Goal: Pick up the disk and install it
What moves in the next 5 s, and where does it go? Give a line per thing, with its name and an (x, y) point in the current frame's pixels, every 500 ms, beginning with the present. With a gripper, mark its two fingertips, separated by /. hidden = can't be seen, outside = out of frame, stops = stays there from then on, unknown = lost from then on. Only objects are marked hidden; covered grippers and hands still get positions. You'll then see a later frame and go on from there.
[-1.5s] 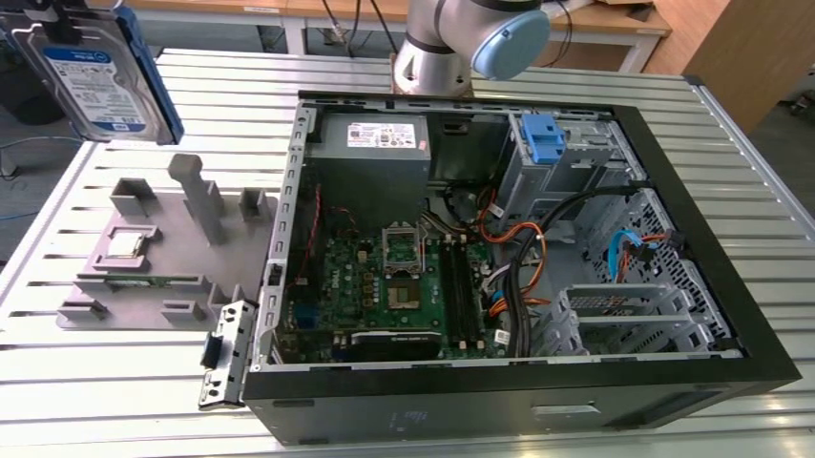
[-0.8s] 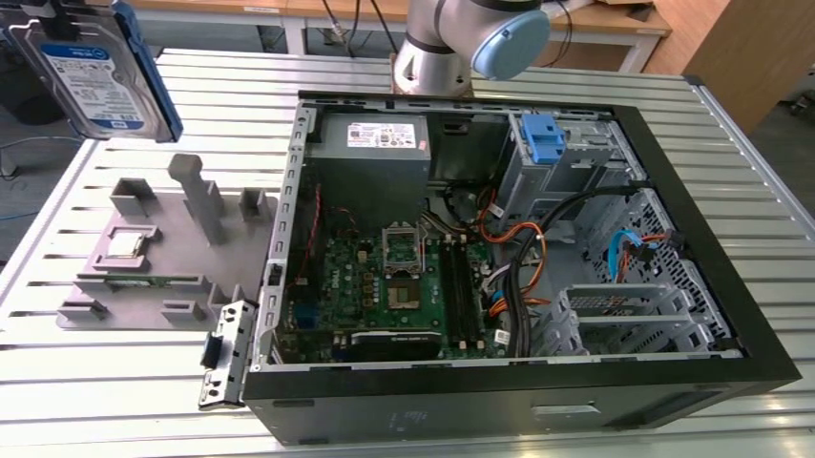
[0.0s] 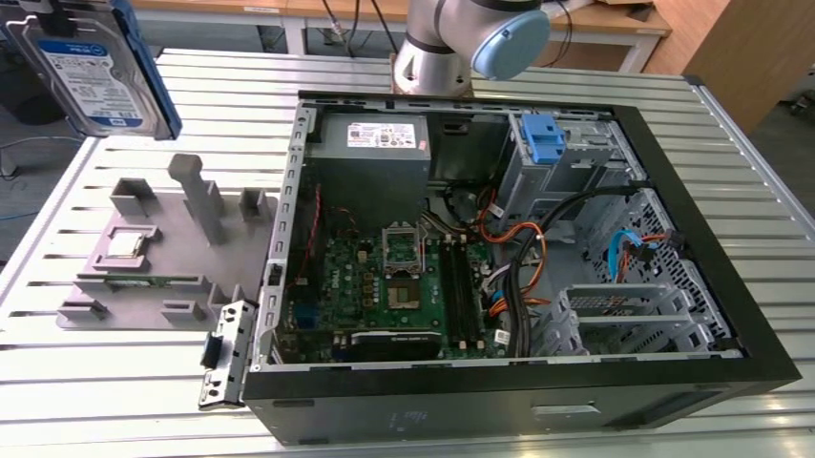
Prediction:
hard disk in blue caddy: (99, 73) (98, 71) (96, 69) (96, 67) (96, 66) (94, 65) (93, 62) (91, 60) (90, 57) stops
gripper: (77, 20)/(63, 35) (75, 17)/(62, 32) (74, 14)/(60, 29) (73, 12)/(59, 27) (72, 12)/(59, 26) (71, 10)/(58, 25) (70, 7)/(56, 22) (68, 4)/(54, 19) (66, 0)/(52, 15) outside/(49, 10) outside/(47, 6)

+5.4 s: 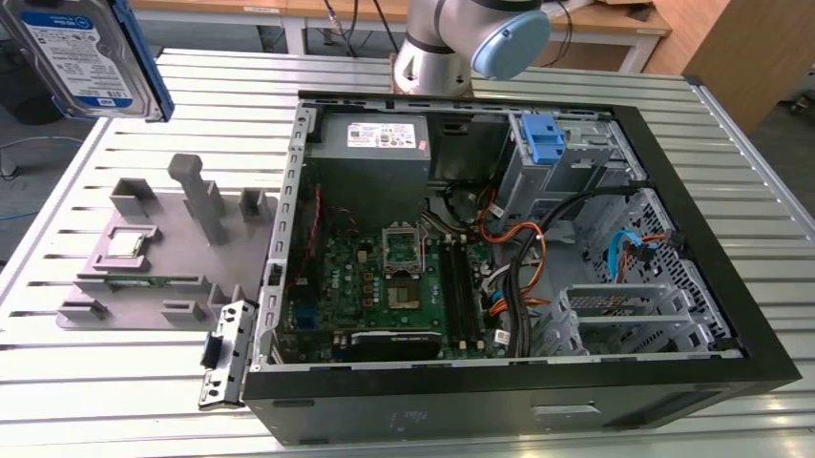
gripper: outside/(46, 5) outside/(46, 4) outside/(45, 4) outside/(44, 1) outside outside outside outside outside outside outside

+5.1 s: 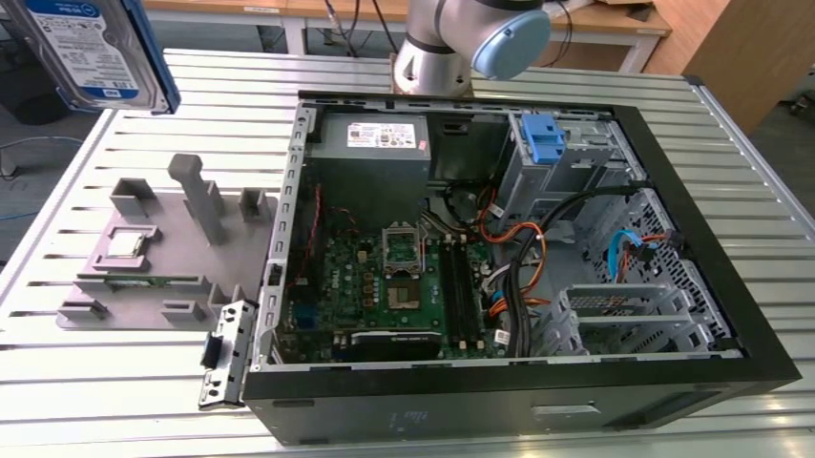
hard disk in blue caddy: (93, 39) (102, 39) (110, 39) (118, 39) (127, 40) (136, 40) (145, 41) (150, 41) (155, 42) (160, 42) (165, 42)

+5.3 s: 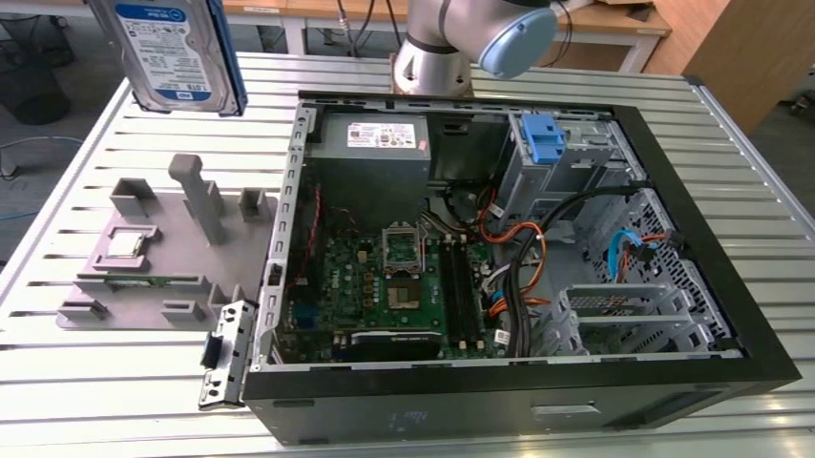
hard disk in blue caddy: (168, 42) (168, 40) (167, 37) (168, 35) (170, 34) (172, 34) (174, 33) (176, 32) (181, 32) (187, 32) (192, 32)

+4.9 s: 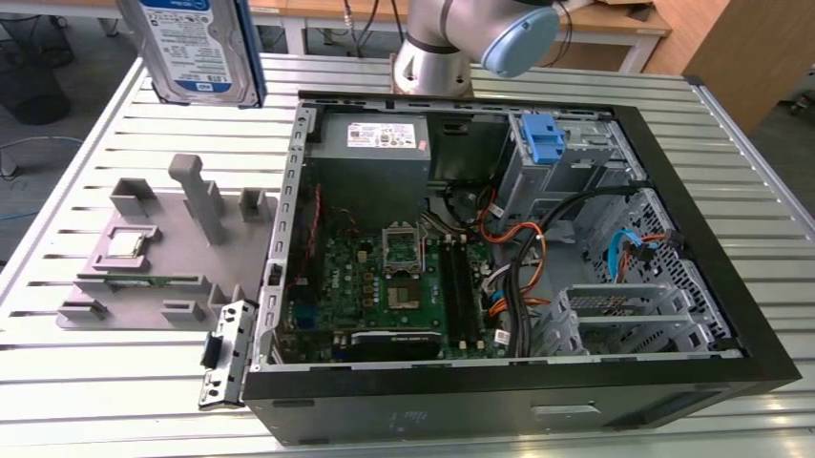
hard disk in blue caddy: (191, 32) (195, 32) (200, 32) (206, 33) (211, 33) (216, 33) (220, 33) (224, 33) (228, 33) stops

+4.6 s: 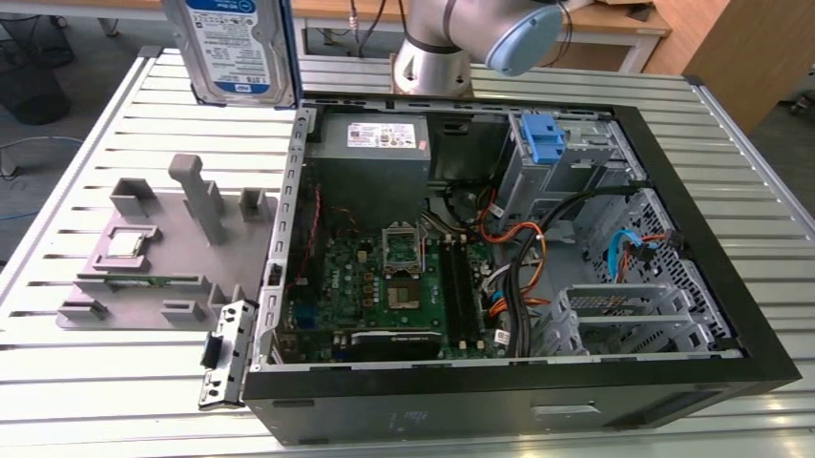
hard disk in blue caddy: (232, 33) (232, 33) (233, 33) (235, 33) (237, 33) (240, 33) (245, 34) (252, 34) (261, 35) (269, 35) (277, 35)

